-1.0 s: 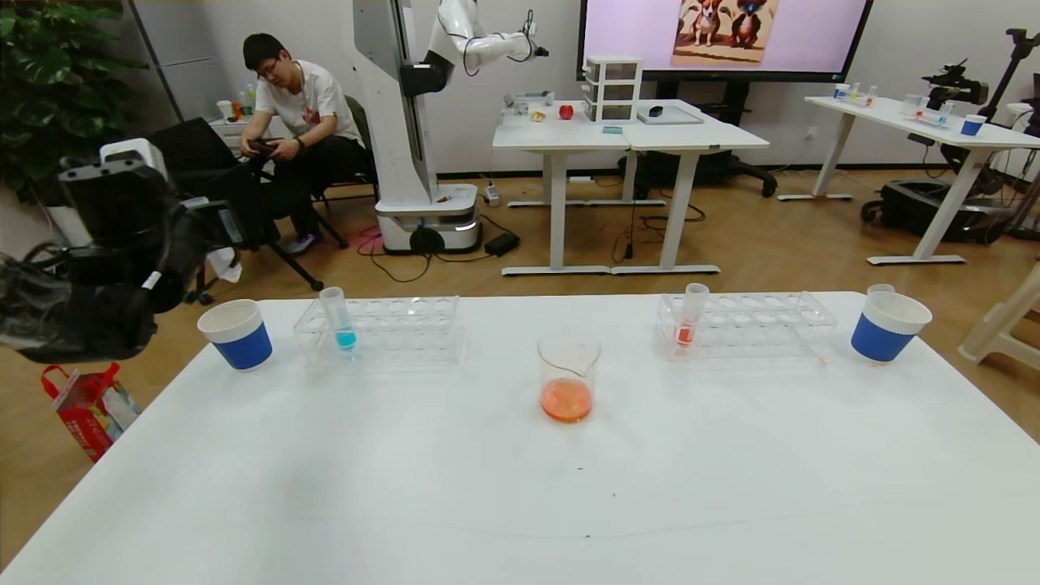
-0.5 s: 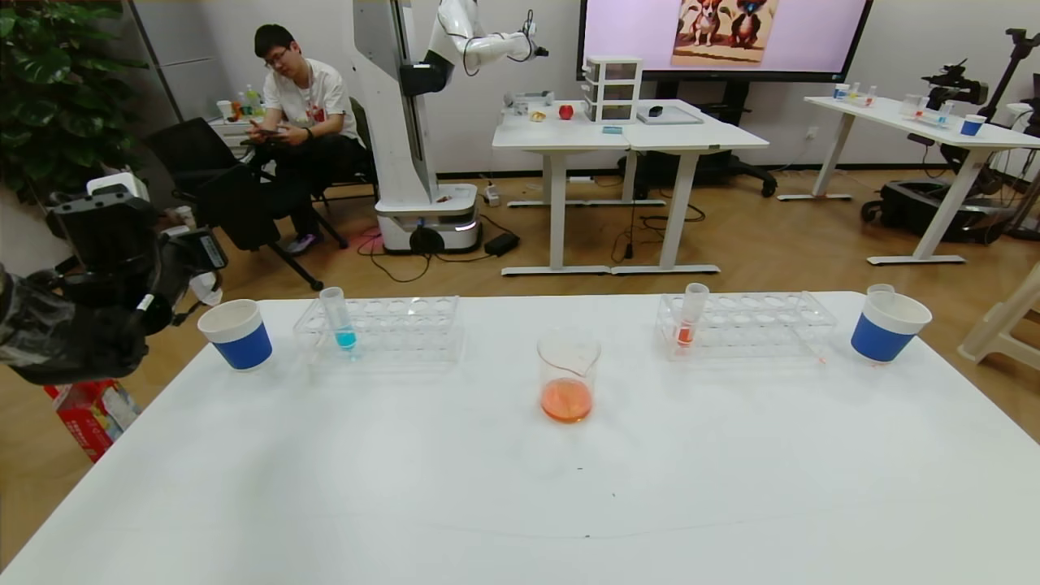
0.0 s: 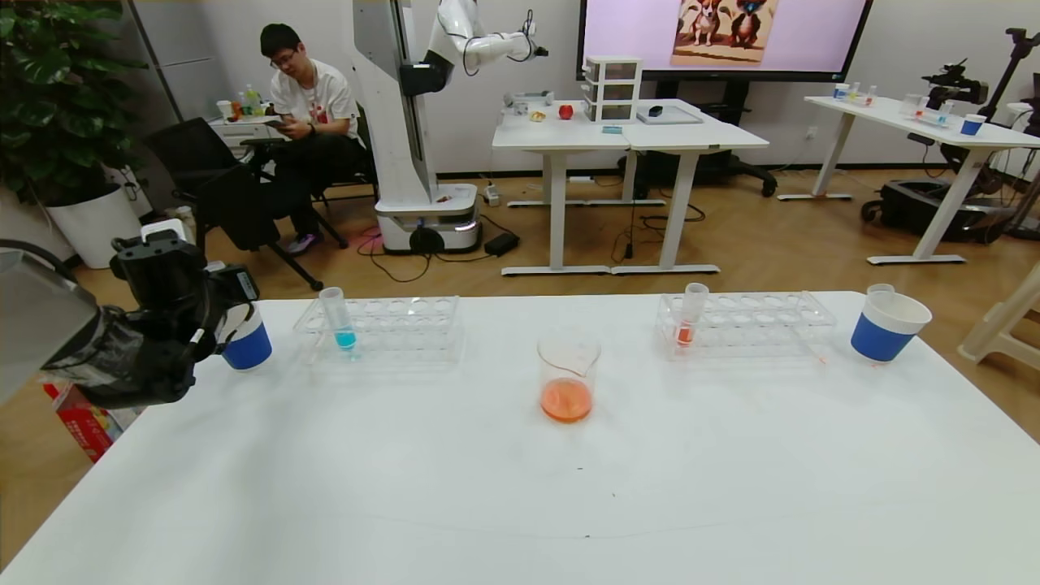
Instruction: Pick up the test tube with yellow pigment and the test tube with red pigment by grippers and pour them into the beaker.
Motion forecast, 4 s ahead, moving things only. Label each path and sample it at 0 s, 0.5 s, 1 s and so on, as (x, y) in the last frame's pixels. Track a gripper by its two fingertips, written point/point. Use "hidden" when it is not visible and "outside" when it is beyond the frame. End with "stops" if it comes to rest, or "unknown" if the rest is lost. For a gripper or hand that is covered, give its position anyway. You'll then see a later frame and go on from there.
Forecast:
left gripper: (214, 296)/(245, 281) (210, 287)/(261, 266) (205, 277)/(277, 251) (276, 204)/(353, 187) (223, 145)/(306, 130) (131, 224)/(141, 227) outside outside outside

